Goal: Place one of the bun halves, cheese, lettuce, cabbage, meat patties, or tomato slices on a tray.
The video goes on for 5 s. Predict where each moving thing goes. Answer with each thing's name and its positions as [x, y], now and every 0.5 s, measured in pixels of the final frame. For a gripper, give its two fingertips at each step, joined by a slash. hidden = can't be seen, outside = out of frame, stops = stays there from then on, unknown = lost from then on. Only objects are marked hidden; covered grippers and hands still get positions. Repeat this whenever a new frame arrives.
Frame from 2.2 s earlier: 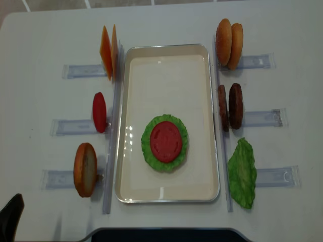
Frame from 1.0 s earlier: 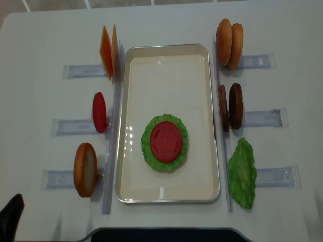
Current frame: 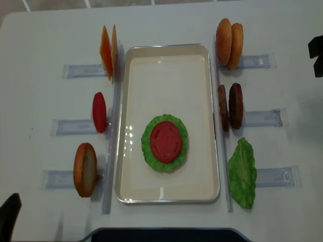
left gripper: [17, 194]/[20, 203] [12, 193]/[16, 203] [8, 193]/[12, 203] [6, 193]/[9, 203] [5, 193]/[9, 203] [5, 193]/[9, 203] [5, 193]/[9, 203] stops
right gripper: [316, 77]/[322, 76] [303, 72]/[318, 71] [290, 67]/[313, 66] [250, 73]/[274, 72] [224, 80]/[249, 78] [213, 88]/[238, 85] [211, 99]/[235, 96] [211, 105]/[233, 103] [210, 106]/[232, 104] [213, 106]/[231, 105] [222, 105]/[231, 104]

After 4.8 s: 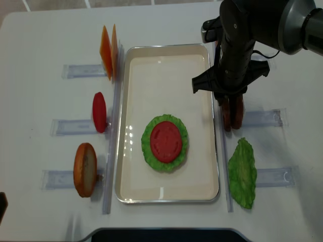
brown meat patty: [226, 108] [229, 108] [230, 103] [231, 93] [200, 97] [173, 107] [161, 121] [159, 133] [159, 132] [162, 129] [161, 132]
right gripper: [221, 105]/[230, 104] [224, 104]/[233, 103] [226, 97]/[236, 96] [228, 85]/[239, 84] [200, 92]/[211, 92] [174, 101]/[184, 103] [162, 115]/[171, 117] [160, 129]/[169, 130] [160, 128]/[169, 129] [163, 125]/[172, 127] [162, 128]/[171, 129]

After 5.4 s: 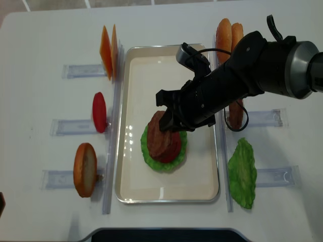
brown meat patty: [160, 135] [163, 137] [166, 141] stops
right gripper: [161, 130]/[170, 131] [159, 131]/[176, 133] [164, 125]/[184, 126] [171, 109]/[194, 110] [194, 95]/[219, 92] [242, 85]/[267, 83] [286, 77]/[309, 78] [305, 76]/[322, 77] [308, 77]/[322, 78] outside outside

